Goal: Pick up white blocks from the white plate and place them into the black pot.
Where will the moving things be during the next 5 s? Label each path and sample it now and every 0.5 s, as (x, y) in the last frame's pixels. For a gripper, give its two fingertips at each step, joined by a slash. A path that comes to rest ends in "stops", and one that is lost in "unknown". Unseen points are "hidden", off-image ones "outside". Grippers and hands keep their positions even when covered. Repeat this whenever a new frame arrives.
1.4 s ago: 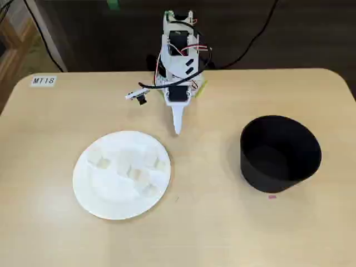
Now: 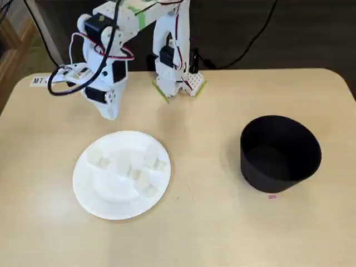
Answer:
white block: (95, 157) (96, 159) (96, 161) (96, 160) (95, 156) (251, 135) (287, 149) (280, 159) (272, 165) (264, 171) (262, 172)
white robot gripper: (111, 120)/(113, 118) (101, 139)/(109, 131) (92, 158)/(104, 144) (86, 168)/(101, 152) (88, 166)/(99, 155) (255, 141)/(250, 138) (294, 154)/(284, 154) (245, 162)/(240, 157) (184, 167)/(187, 155) (123, 172)/(134, 152) (115, 184)/(128, 160)

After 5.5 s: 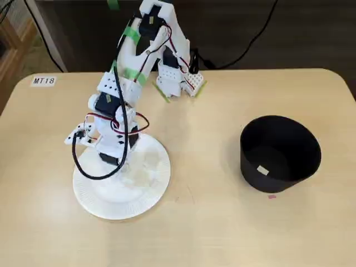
white block: (124, 168) (110, 176) (189, 156) (268, 136) (279, 171) (275, 175) stops
white robot gripper: (117, 179)/(126, 165) (103, 184)/(116, 169) (191, 163)/(190, 155) (278, 141)/(264, 141) (280, 144)/(263, 142) (181, 147)/(180, 145) (151, 166)/(150, 157) (154, 185)/(144, 164) (147, 187)/(140, 170) (145, 191)/(139, 172) (145, 191)/(141, 179)

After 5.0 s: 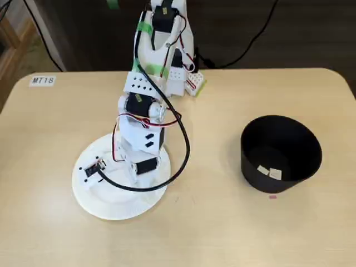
white block: (142, 184) (184, 175) (261, 141) (288, 153) (286, 170) stops
white block: hidden (151, 161) (151, 161) (151, 161) (151, 161) (151, 161) (151, 161) (151, 161) (151, 161) (137, 180) (224, 153)
white robot gripper: (145, 191)/(141, 179) (186, 181)/(183, 174) (266, 145)/(258, 144) (303, 132)/(281, 135) (267, 136)/(245, 137) (201, 140)/(193, 139) (155, 157)/(157, 147) (143, 177)/(152, 157) (144, 173)/(151, 159) (132, 189)/(140, 175) (228, 157)/(223, 155)

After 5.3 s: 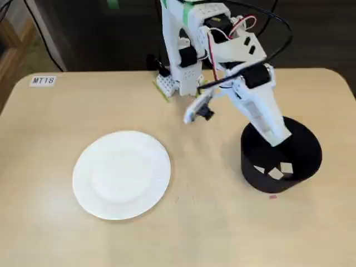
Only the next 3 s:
white block: (276, 136) (283, 132) (274, 153) (271, 155) (270, 151) stops
white robot gripper: (285, 138)/(274, 144) (292, 136)/(280, 140) (270, 127)/(265, 127) (227, 123)/(226, 122) (189, 125)/(189, 123) (188, 134)/(188, 132) (187, 136)/(187, 134)

